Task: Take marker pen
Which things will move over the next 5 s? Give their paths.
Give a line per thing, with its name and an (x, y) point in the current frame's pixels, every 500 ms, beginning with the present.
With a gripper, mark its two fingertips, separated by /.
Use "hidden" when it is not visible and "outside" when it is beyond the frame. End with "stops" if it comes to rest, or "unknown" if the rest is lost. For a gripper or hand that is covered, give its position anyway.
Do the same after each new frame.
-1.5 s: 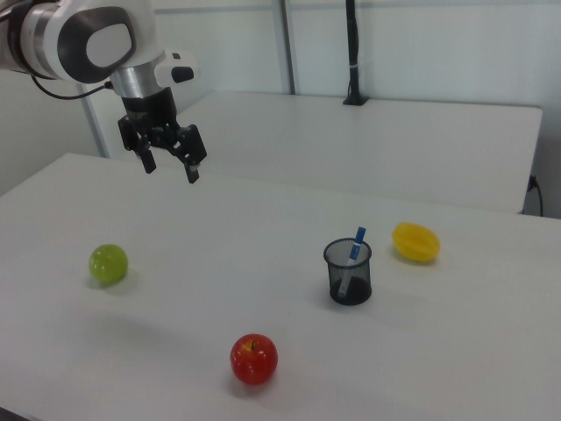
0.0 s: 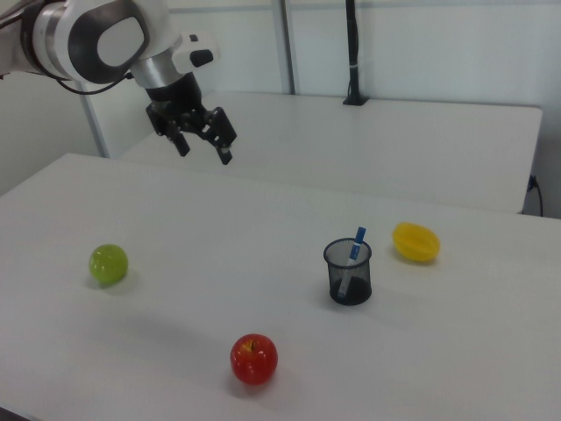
blue and white marker pen: (352, 262) (352, 262) (352, 262) (352, 262) (352, 262) (352, 262) (353, 258) (357, 249) (333, 235) (296, 218) (259, 204)
black robot gripper: (184, 154)/(226, 163) (246, 164)/(286, 173) (289, 178)/(324, 188) (315, 197)/(343, 207) (342, 217)/(363, 226) (355, 229)/(371, 238) (362, 230)/(374, 237) (365, 220)/(372, 225) (342, 206)/(348, 209) (307, 189)/(312, 192) (270, 175)/(276, 178)

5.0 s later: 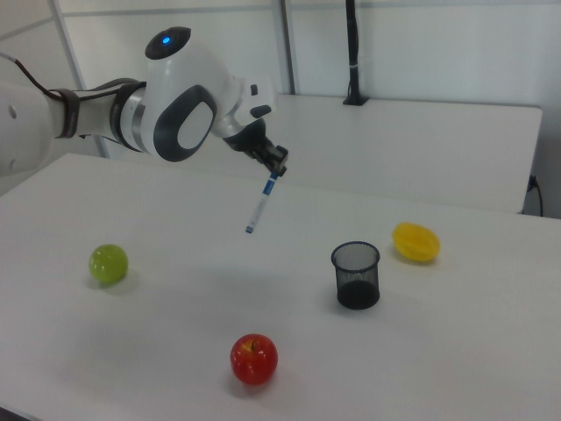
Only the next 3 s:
blue and white marker pen: (262, 203) (213, 228) (204, 244) (197, 261) (194, 264) stops
black robot gripper: (273, 173)/(280, 176) (223, 200)/(229, 204) (212, 216)/(222, 221) (202, 231)/(217, 238) (190, 222)/(216, 231) (173, 201)/(207, 214) (146, 180)/(183, 194)

